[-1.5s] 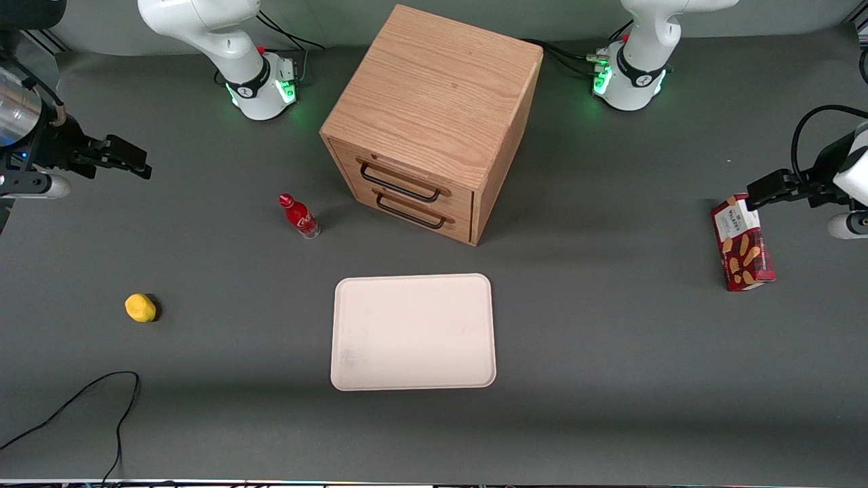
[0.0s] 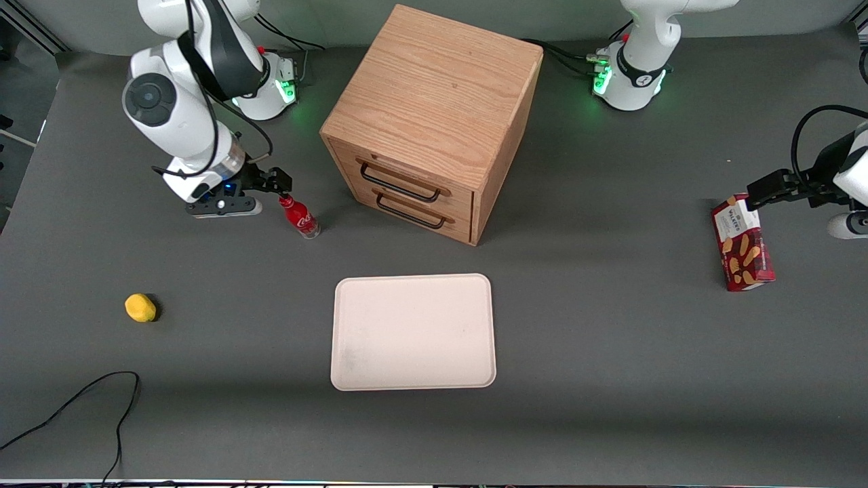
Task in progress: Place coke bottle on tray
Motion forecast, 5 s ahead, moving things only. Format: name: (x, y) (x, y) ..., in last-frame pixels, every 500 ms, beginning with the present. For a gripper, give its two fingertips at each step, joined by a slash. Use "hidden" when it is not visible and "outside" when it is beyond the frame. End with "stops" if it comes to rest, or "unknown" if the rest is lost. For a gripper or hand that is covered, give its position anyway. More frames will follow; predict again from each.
red coke bottle: (298, 216) (298, 216) (298, 216) (300, 216) (301, 217) (295, 225) (282, 242) (285, 282) (310, 326) (338, 350) (347, 358)
gripper: (245, 199)/(285, 196) (257, 205)/(295, 203) (268, 207)/(304, 204) (278, 210)/(302, 207) (285, 209)/(299, 208) (279, 212)/(293, 210) (257, 232)/(274, 230) (245, 270)/(264, 267) (288, 326)/(305, 323) (319, 347)/(335, 345) (327, 354)/(342, 351)

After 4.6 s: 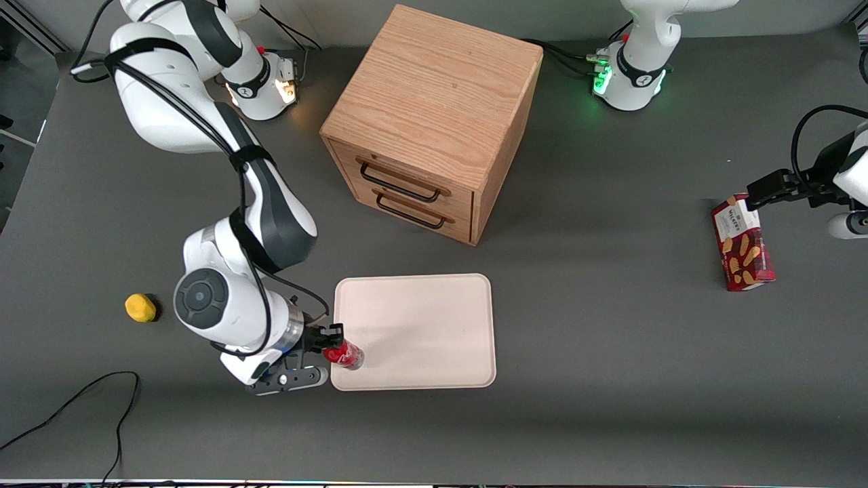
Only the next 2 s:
gripper: (321, 349)/(337, 346) (327, 354)/(343, 351) (324, 361)/(350, 357) (311, 366)/(353, 358) (256, 303)/(304, 294)

